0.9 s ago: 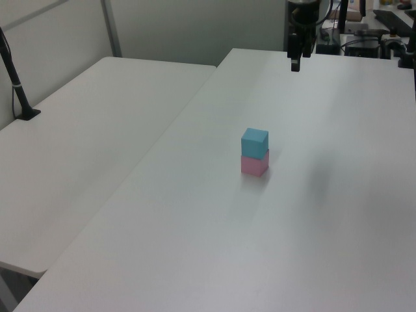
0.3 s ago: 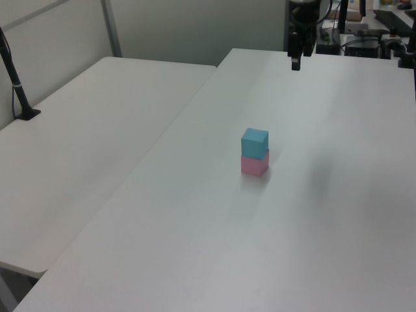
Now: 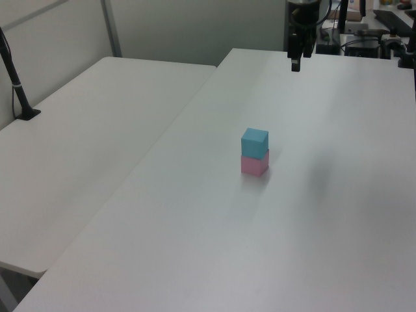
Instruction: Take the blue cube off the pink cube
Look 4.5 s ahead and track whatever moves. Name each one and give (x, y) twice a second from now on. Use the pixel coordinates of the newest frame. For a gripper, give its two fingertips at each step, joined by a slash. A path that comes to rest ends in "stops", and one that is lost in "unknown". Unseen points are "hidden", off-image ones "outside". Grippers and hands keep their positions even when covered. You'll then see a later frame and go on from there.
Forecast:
blue cube: (255, 144) (255, 144) (255, 144) (255, 144) (254, 142) (262, 116) (274, 114) stops
gripper: (308, 60)/(297, 73) (290, 81)/(279, 95) (267, 127)/(253, 143) (263, 130)/(249, 147) (258, 141)/(250, 153) (264, 115)/(258, 125) (277, 111)/(271, 119) (279, 100)/(269, 114) (301, 52)/(291, 66) (309, 50)/(302, 63)

